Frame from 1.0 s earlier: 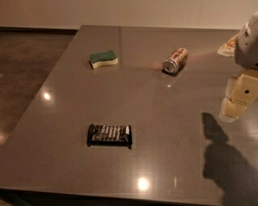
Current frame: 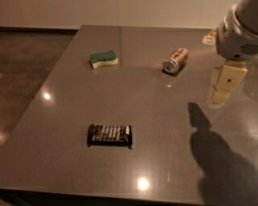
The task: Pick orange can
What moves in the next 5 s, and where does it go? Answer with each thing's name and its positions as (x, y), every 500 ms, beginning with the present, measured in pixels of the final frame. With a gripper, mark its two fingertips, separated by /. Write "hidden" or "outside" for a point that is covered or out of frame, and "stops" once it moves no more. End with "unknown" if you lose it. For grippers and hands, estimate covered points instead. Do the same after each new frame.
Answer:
orange can: (175, 61) (175, 61) (175, 61) (175, 61) (175, 61) (175, 61) (175, 61) (175, 61) (175, 61) (173, 59) (171, 57)
robot gripper: (202, 42)/(213, 107) (190, 36)/(207, 95) (179, 33)/(203, 82) (171, 32)/(200, 73) (162, 36)/(195, 72) (156, 41)/(189, 74) (154, 44)/(188, 75) (153, 46)/(186, 76) (152, 47)/(186, 76) (156, 51)/(181, 72) (160, 55)/(176, 67)

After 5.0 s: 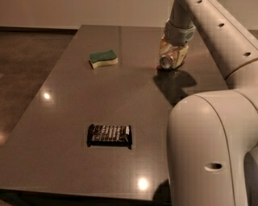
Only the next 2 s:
orange can: (171, 57) (167, 53) (162, 49) (155, 44) (149, 40)
robot gripper: (160, 55)/(176, 67) (155, 48)/(173, 62) (150, 42)/(169, 58) (144, 37)/(164, 55) (137, 31)/(159, 50)

